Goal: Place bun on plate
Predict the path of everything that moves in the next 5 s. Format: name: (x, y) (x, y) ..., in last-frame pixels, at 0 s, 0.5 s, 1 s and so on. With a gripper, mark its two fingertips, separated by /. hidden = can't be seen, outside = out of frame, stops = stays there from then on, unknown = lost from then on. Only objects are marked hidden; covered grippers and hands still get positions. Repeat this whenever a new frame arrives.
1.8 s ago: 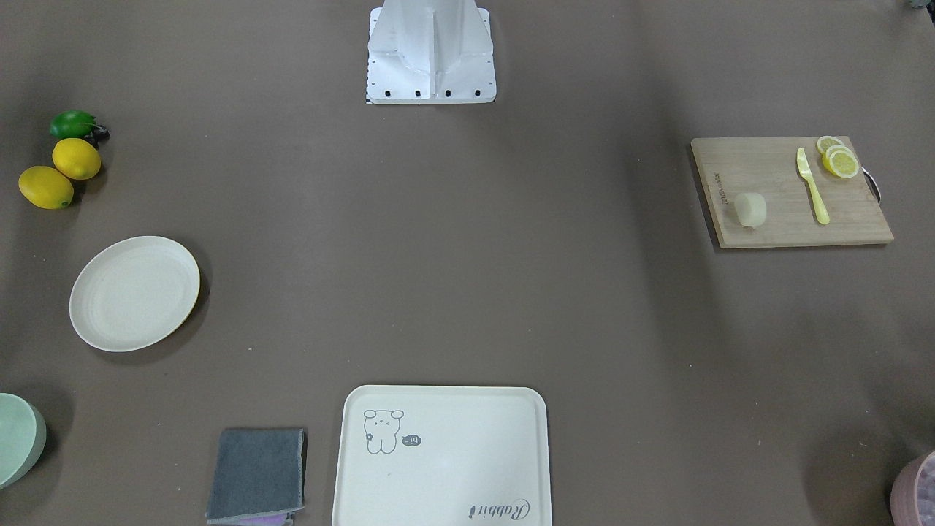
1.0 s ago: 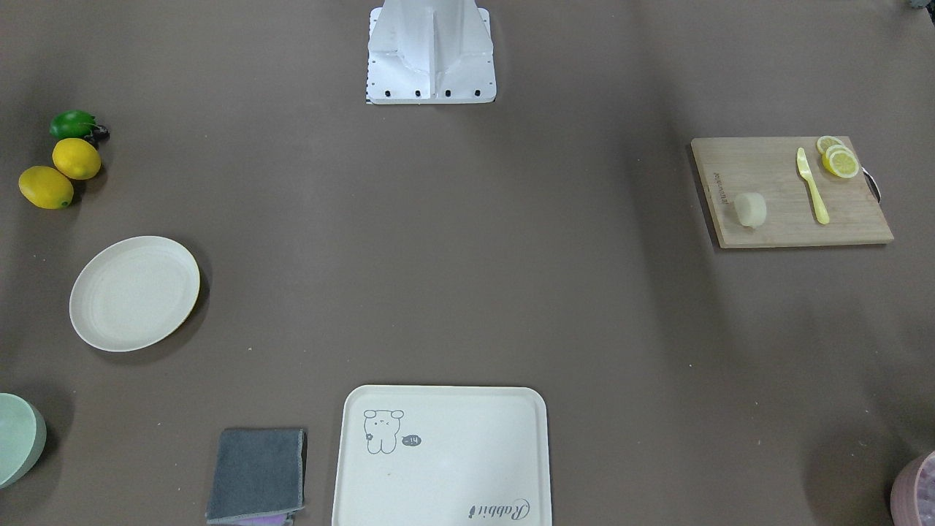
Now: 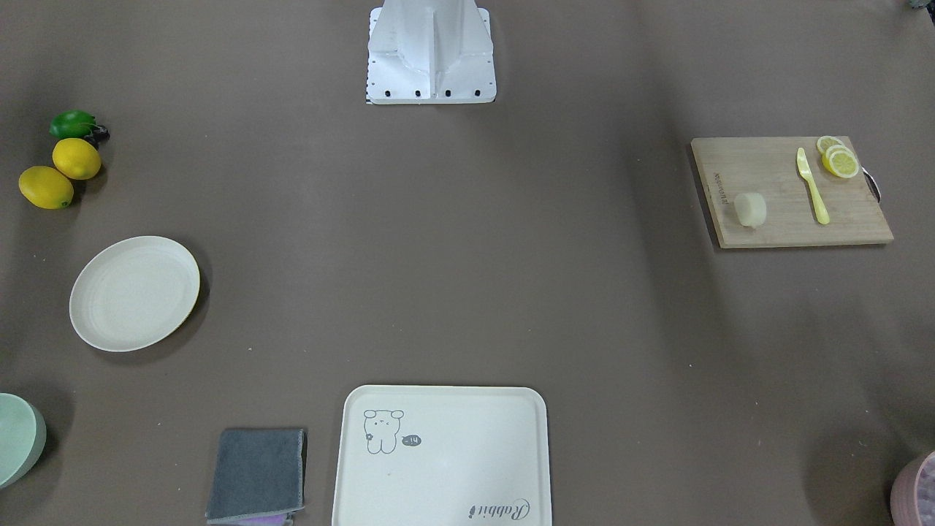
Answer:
robot's right gripper: outside outside outside outside outside outside outside outside outside (90, 278)/(36, 280) (107, 280)/(56, 284)

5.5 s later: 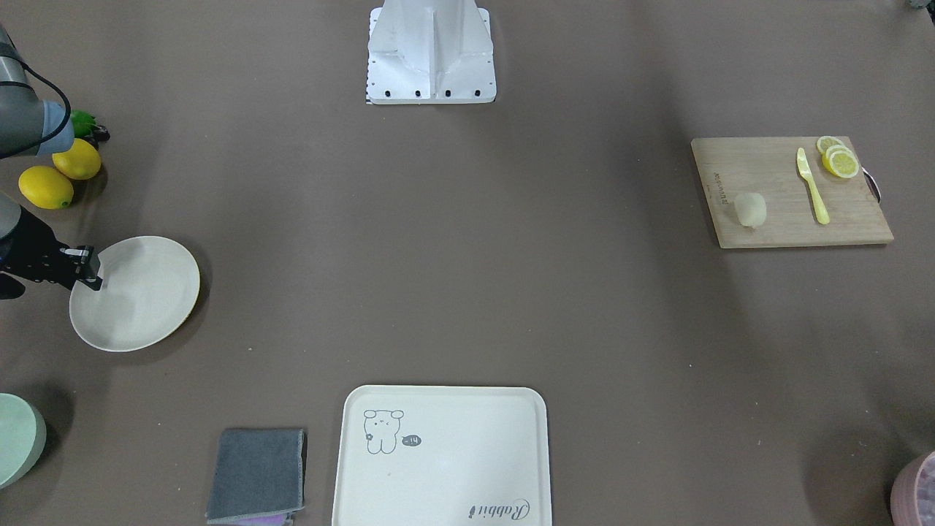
round white plate: (134, 294) (161, 288) (207, 298) (287, 283) (382, 254) (427, 244) (436, 247) (442, 249) stops
robot's left gripper: outside outside outside outside (920, 224)/(872, 222) (873, 235)/(826, 231) (815, 232)/(769, 228) (796, 229)/(750, 225) (792, 219)/(746, 216) (782, 208)/(736, 204) (763, 209)/(738, 207)
robot's right gripper: (101, 286)/(79, 287) (105, 293)/(100, 294) (140, 306)/(137, 306) (233, 278)/(231, 278) (341, 246)/(339, 246) (382, 236)/(380, 236) (386, 243)/(384, 243) (405, 242)/(381, 242) (415, 245)/(366, 244) (401, 249)/(351, 248) (395, 249)/(345, 248)

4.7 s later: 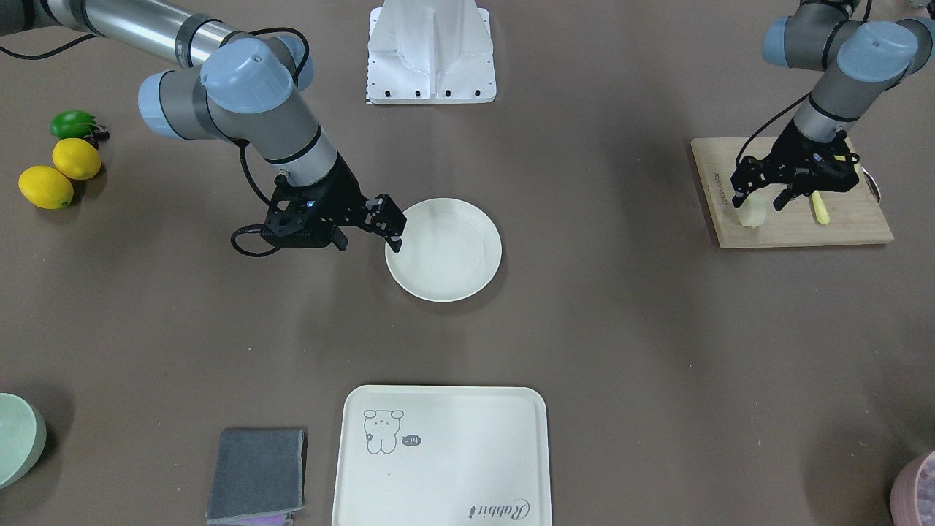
pale steamed bun: (749, 209) (753, 211) (757, 213) (708, 226) (638, 238) (533, 226) (473, 226) (454, 237) (437, 247) stops
robot's left gripper: (777, 207)/(734, 204) (759, 210)/(740, 208) (763, 212)/(746, 210) (754, 226)/(735, 224) (638, 234)/(619, 235) (521, 211)/(502, 212) (471, 228)/(452, 229) (445, 240)/(426, 241) (447, 244)/(427, 246) (473, 243)/(423, 246) (583, 277)/(525, 279)
robot's right gripper: (398, 249)/(348, 248) (392, 250)/(341, 249) (366, 247)/(316, 246) (313, 261)/(263, 257) (203, 272)/(145, 273) (28, 267)/outside outside outside outside outside outside

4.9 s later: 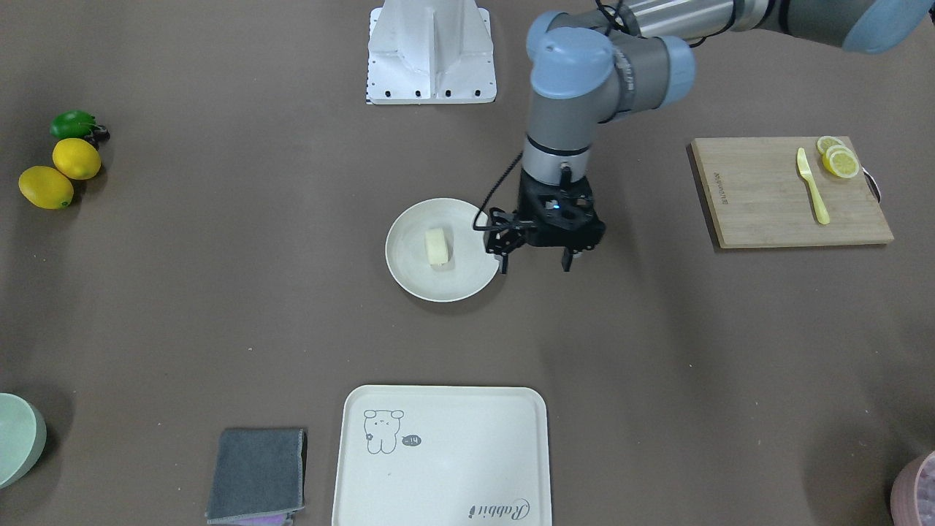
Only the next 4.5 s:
robot's left gripper: (566, 271)/(508, 272) (713, 304)/(652, 306) (895, 285)/(833, 297) outside outside stops

